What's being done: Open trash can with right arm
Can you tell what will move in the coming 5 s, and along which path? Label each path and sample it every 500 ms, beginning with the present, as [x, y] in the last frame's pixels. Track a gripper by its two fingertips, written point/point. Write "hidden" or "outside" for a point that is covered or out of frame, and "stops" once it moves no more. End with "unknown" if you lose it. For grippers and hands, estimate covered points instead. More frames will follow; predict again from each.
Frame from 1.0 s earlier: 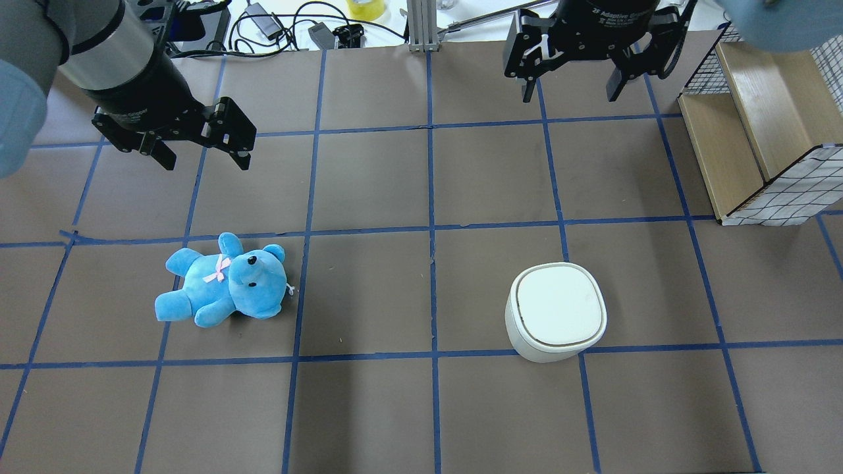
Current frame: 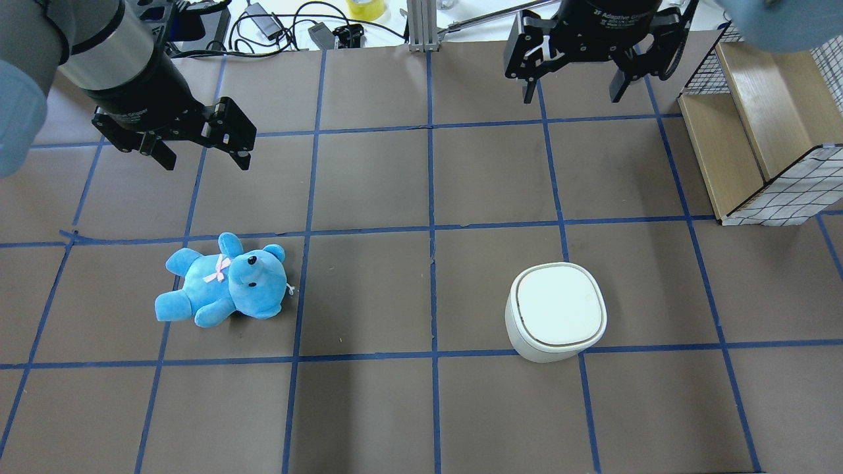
robot's right gripper: [533, 93]/[613, 93] [534, 102]/[612, 101] [532, 183]/[596, 183] [549, 250]/[569, 251] [568, 288]/[568, 288] [569, 299]/[569, 299] [568, 272]/[578, 272] [552, 187]/[618, 187] [553, 135]/[635, 134] [550, 131]/[632, 131] [544, 130]/[624, 131]

